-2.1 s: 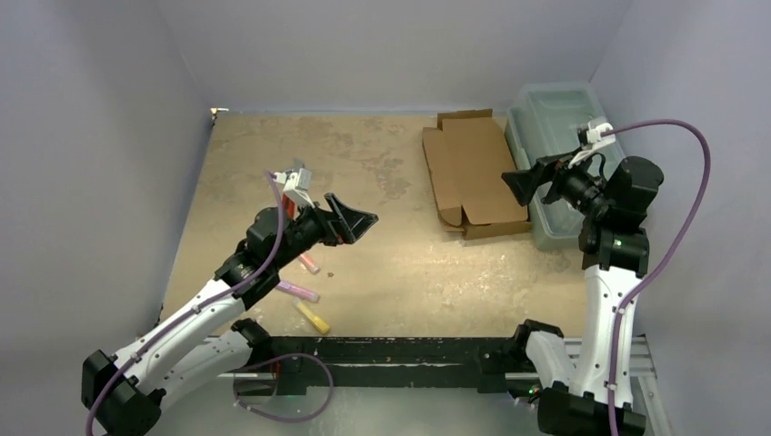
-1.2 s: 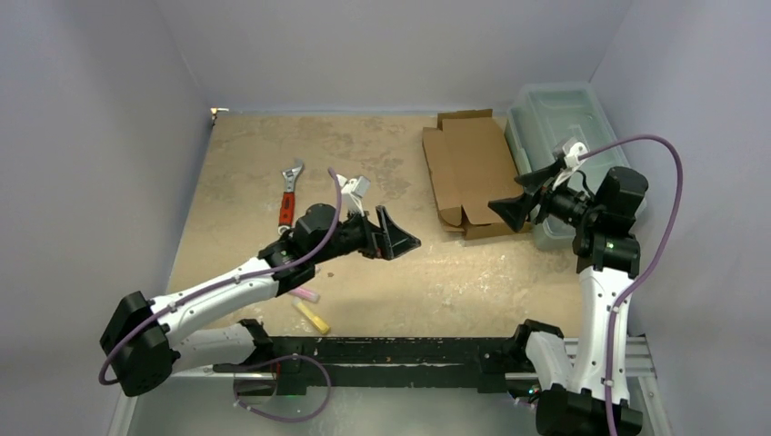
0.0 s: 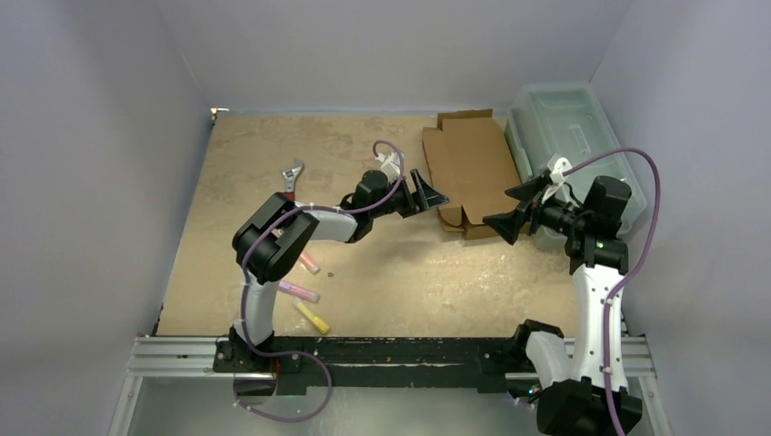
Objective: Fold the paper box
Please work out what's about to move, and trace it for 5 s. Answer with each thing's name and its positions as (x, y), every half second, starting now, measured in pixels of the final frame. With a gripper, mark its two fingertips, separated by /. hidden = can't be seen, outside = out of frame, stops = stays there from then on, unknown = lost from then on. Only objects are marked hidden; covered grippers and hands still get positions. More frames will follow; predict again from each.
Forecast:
brown cardboard box: (475, 173) (475, 173) (475, 173) (475, 173) (449, 178) (398, 193) (363, 211) (365, 210) (375, 205) (391, 196) (397, 191)
robot's left gripper: (432, 205)/(447, 199) (437, 198)/(451, 191) (431, 194)/(447, 185) (434, 188)/(444, 182) (428, 186)/(429, 185) (385, 166)/(386, 165) (382, 174)/(382, 173) (385, 170)/(386, 169) (378, 181)/(392, 168) (339, 229)/(365, 228) (334, 242)/(360, 241)
robot's right gripper: (484, 216)/(505, 191) (483, 217)/(504, 191) (483, 217)/(503, 191) (482, 218)/(502, 191) (480, 220)/(499, 193) (450, 230)/(456, 195) (417, 226)/(425, 192) (423, 207)/(430, 195) (446, 185)/(446, 185) (458, 183)/(475, 172) (471, 185)/(500, 163)

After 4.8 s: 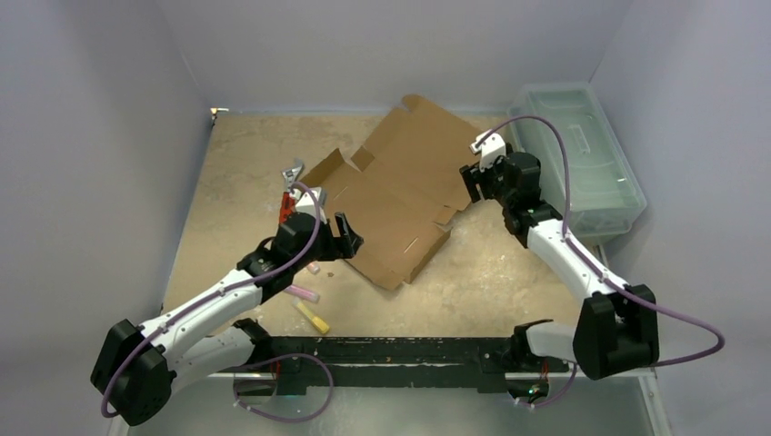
robot's left gripper: (335, 240)/(361, 239) (333, 241)/(359, 241) (344, 246)/(368, 244) (335, 246)/(360, 245) (312, 212)/(342, 210) (282, 196)/(309, 189) (286, 230)/(309, 221) (277, 260)/(300, 243) (295, 227)/(321, 216) (296, 170)/(316, 167) (314, 171)/(326, 171)
robot's right gripper: (468, 178)/(494, 164) (449, 248)/(451, 211) (431, 275)/(420, 249) (436, 275)/(431, 258) (433, 258)/(432, 255) (439, 266)/(438, 259) (441, 258)/(437, 229) (443, 258)/(442, 226) stops

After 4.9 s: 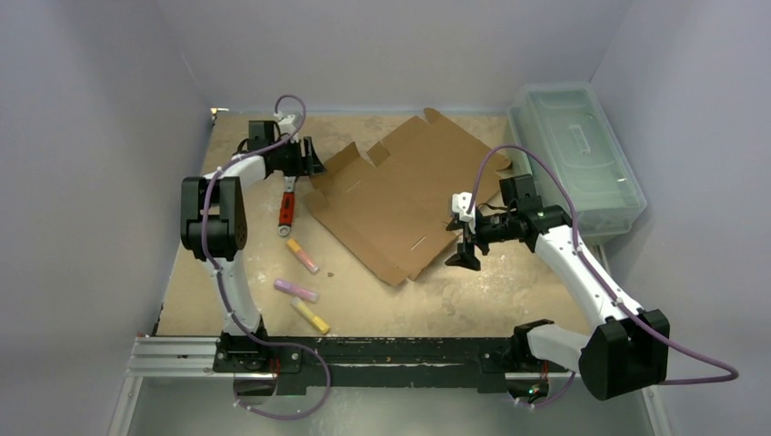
brown cardboard box: (405, 193) (395, 187) (385, 180) (373, 174) (363, 168) (379, 176) (379, 174) (372, 168) (376, 183) stops
robot's left gripper: (311, 171)/(325, 170) (331, 172)/(332, 173) (310, 154)/(311, 155) (308, 145)/(309, 146) (308, 125)/(309, 126) (330, 127)/(330, 128) (336, 115)/(337, 117) (341, 116)/(341, 117) (341, 120)/(342, 122) (337, 127)/(338, 128) (336, 131)/(336, 132)
robot's right gripper: (445, 262)/(446, 230) (444, 262)/(445, 230) (449, 256)/(451, 224) (451, 209)/(455, 172) (458, 174)/(463, 132) (461, 177)/(461, 134) (472, 160)/(473, 112) (462, 140)/(463, 92) (451, 142)/(448, 96) (448, 137)/(445, 94) (447, 139)/(444, 109)

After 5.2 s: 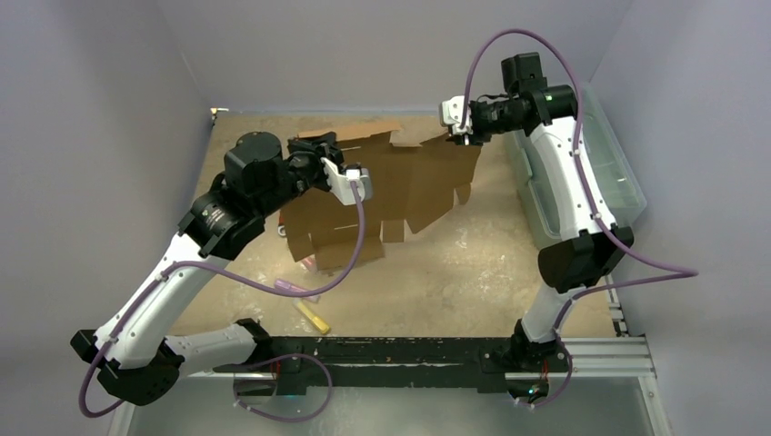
brown cardboard box: (378, 189) (403, 183) (413, 180) (419, 179) (420, 176) (418, 173) (415, 185) (407, 196) (395, 189) stops
robot's left gripper: (337, 134)/(338, 135) (324, 122)/(340, 147) (279, 148)/(324, 173) (281, 183)/(318, 198) (293, 169)/(324, 185) (316, 174)/(326, 181) (324, 174)/(325, 174) (320, 176)/(321, 177) (309, 174)/(310, 175) stops
robot's right gripper: (447, 139)/(445, 125) (459, 137)/(459, 137) (466, 143)/(466, 143) (467, 144)/(468, 144) (465, 145)/(465, 145) (461, 138)/(461, 137) (456, 145)/(465, 126) (478, 165)/(490, 147) (487, 161)/(500, 142) (491, 162)/(506, 144) (482, 170)/(493, 157)

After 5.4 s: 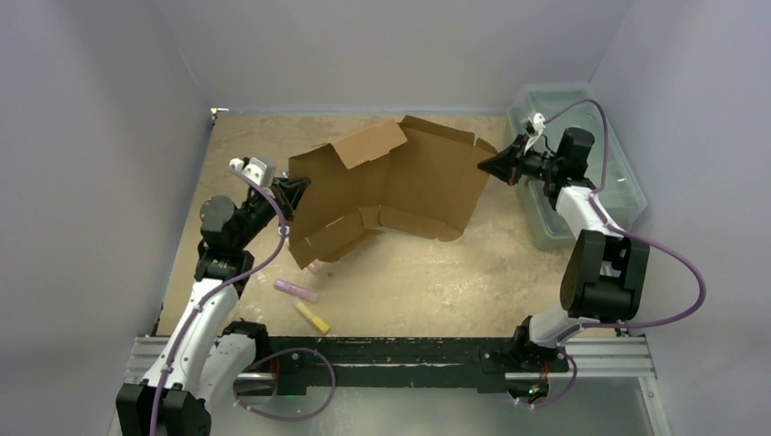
brown cardboard box: (388, 187) (410, 175) (416, 172) (417, 172) (417, 172) (417, 172) (417, 171) (417, 168) (419, 165) (421, 163) (424, 161)
robot's left gripper: (308, 178)/(309, 179) (315, 172)/(327, 177) (280, 147)/(311, 160) (343, 150)/(375, 167) (374, 160)/(392, 193) (366, 136)/(376, 164) (366, 138)/(366, 140) (366, 134)/(366, 135) (363, 137)/(364, 139) (357, 132)/(357, 133) (351, 127)/(352, 128)
robot's right gripper: (479, 163)/(479, 163) (503, 148)/(503, 148) (505, 158)/(505, 158) (505, 159)/(505, 159) (504, 160)/(505, 160) (504, 160)/(504, 160) (502, 163)/(503, 163) (498, 166)/(503, 163) (492, 168)/(504, 158) (492, 159)/(505, 146) (492, 157)/(498, 148)

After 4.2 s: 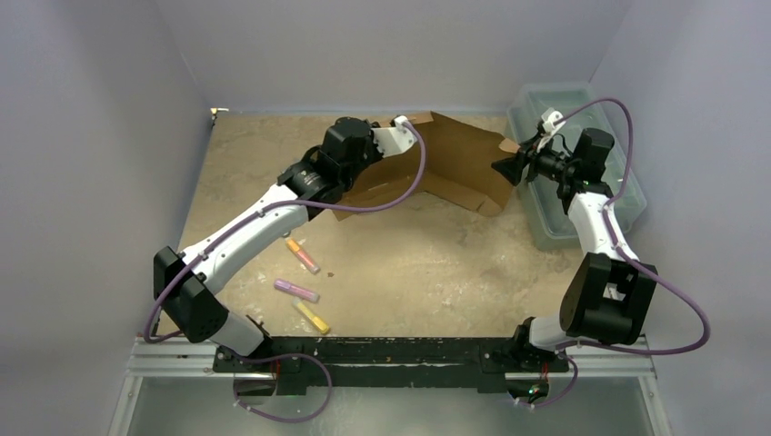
brown cardboard box: (420, 164) (422, 162) (427, 158) (440, 156) (449, 160) (443, 169) (441, 171) (441, 172) (442, 174) stops
robot's left gripper: (359, 134)/(360, 135) (353, 129)/(354, 130) (351, 126)/(352, 127) (324, 107)/(356, 129) (289, 192)/(321, 191) (311, 196)/(336, 192) (340, 175)/(363, 175) (339, 172)/(358, 171) (359, 177)/(359, 177) (366, 200)/(370, 200) (312, 130)/(342, 142)
robot's right gripper: (493, 163)/(506, 150) (490, 160)/(503, 146) (494, 153)/(494, 153) (509, 147)/(509, 147) (512, 156)/(512, 156) (507, 165)/(508, 165) (507, 165)/(508, 165) (507, 166)/(508, 166) (508, 164)/(508, 164) stops

